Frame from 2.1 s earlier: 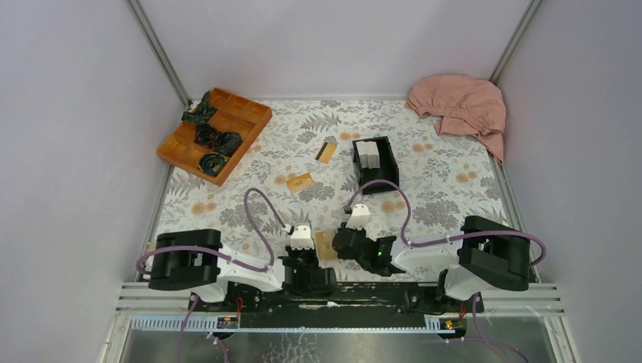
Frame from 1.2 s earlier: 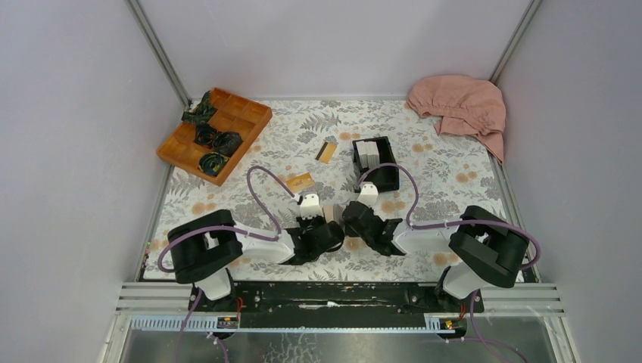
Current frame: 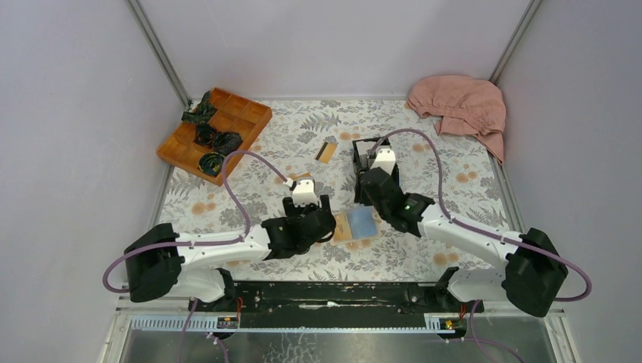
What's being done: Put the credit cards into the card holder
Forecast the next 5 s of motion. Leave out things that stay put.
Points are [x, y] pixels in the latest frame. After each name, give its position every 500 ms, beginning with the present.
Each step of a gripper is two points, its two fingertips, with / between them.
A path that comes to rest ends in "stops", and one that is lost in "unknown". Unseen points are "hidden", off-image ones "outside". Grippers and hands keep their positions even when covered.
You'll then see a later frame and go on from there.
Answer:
black card box: [375, 164] [375, 165] [375, 165] [375, 165] [375, 166] [373, 166] [371, 166] [369, 167] [364, 167] stops
gold credit card: hidden hidden hidden hidden hidden hidden hidden hidden [373, 152] [375, 159] [377, 172]
robot's left gripper: [304, 210]/[327, 209] [301, 191]/[325, 189] [305, 183]/[328, 180] [306, 180]/[328, 177] [307, 180]/[329, 177] [307, 180]/[330, 178] [309, 179]/[331, 176] [309, 179]/[331, 176] [309, 179]/[332, 176] [313, 172]/[335, 169] [314, 167]/[335, 168]
robot's right gripper: [357, 186]/[370, 186] [378, 146]/[393, 148] [376, 137]/[389, 140] [370, 142]/[383, 145] [369, 147]/[381, 150] [369, 147]/[376, 149] [368, 148]/[373, 150] [370, 146]/[373, 147] [375, 145]/[375, 145] [385, 139]/[385, 139] [385, 162]/[385, 162]

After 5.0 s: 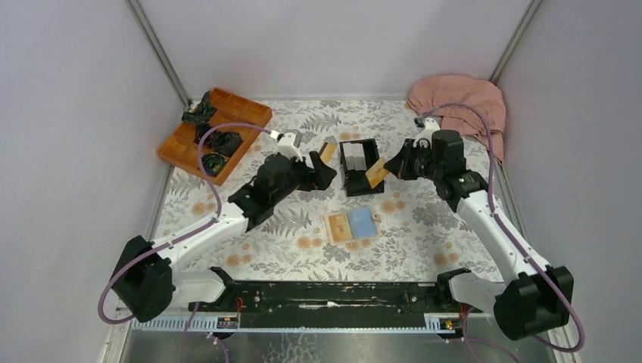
gold credit card: [377, 172] [362, 203] [351, 220] [343, 223] [339, 214] [335, 224] [342, 223] stops
robot's left gripper: [315, 168]/[336, 170] [333, 200]/[345, 208] [338, 210]/[346, 219] [344, 218]/[344, 218] [340, 210]/[340, 210] [332, 220]/[332, 220] [343, 217]/[343, 217] stops
robot's right gripper: [385, 165]/[385, 165] [369, 205]/[369, 205] [356, 209]/[356, 209] [350, 212]/[350, 212] [354, 209]/[358, 207] [364, 209]/[364, 209] [371, 218]/[371, 218] [381, 205]/[381, 205] [373, 215]/[373, 215] [370, 221]/[370, 221] [371, 220]/[371, 220]

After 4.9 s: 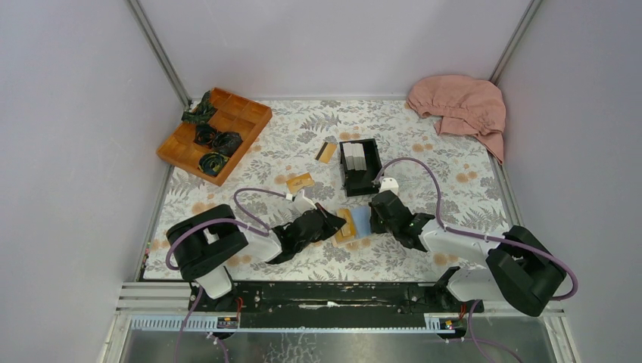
robot's left gripper: [344, 218]/[344, 218] [345, 218]/[345, 218] [347, 220]/[347, 220] [347, 221]/[347, 221] [351, 220]/[351, 220] [350, 224]/[354, 221] [345, 227]/[353, 219] [341, 228]/[348, 222] [339, 231]/[340, 231] [350, 231]/[350, 231] [349, 232]/[349, 232]

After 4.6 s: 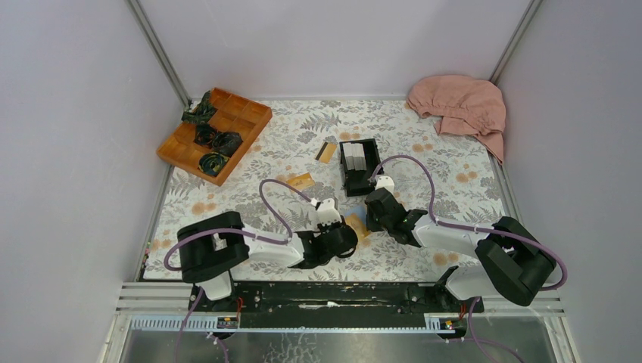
robot's right gripper: [368, 219]/[368, 219] [368, 219]/[368, 219] [367, 219]/[367, 219] [367, 219]/[367, 219] [367, 219]/[367, 219] [371, 218]/[371, 218] [376, 219]/[378, 219] [375, 222]/[375, 222] [373, 237]/[373, 237] [370, 233]/[370, 233] [373, 230]/[373, 230]

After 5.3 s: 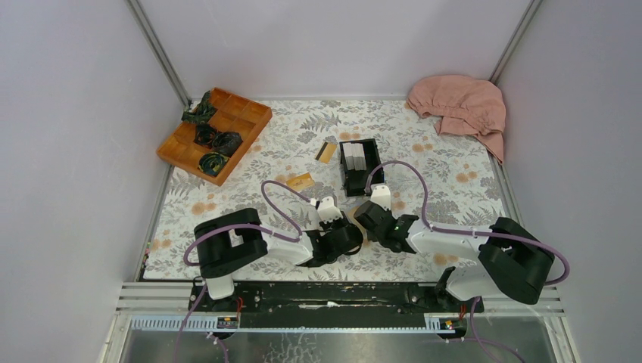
robot's right gripper: [374, 227]/[374, 227] [374, 221]/[374, 221] [372, 216]/[373, 216] [365, 218]/[371, 218] [365, 217]/[370, 216] [364, 216]/[369, 215] [363, 220]/[367, 220] [362, 223]/[366, 223] [364, 219]/[369, 220] stops

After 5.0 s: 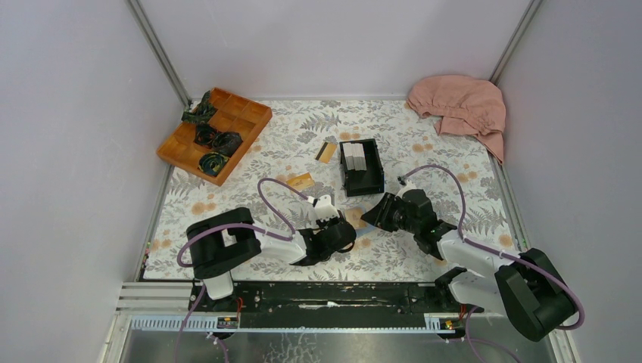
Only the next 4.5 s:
tan card holder with blue sleeves: [354, 223] [353, 222] [353, 222] [353, 222] [352, 222] [348, 224] [345, 225] [343, 227] [340, 231] [336, 234]
robot's left gripper: [348, 225]/[348, 225] [349, 226]/[349, 226] [349, 225]/[349, 225] [349, 225]/[349, 225] [349, 226]/[349, 226] [336, 231]/[345, 229] [334, 233]/[341, 231] [333, 238]/[333, 238] [327, 241]/[328, 241] [325, 244]/[325, 244]
robot's right gripper: [362, 216]/[366, 218] [360, 220]/[364, 221] [359, 223]/[362, 224] [360, 223]/[362, 224] [360, 221]/[360, 221] [360, 221]/[360, 221] [358, 224]/[359, 224] [356, 223]/[357, 224] [345, 226]/[346, 227] [338, 232]/[340, 233]

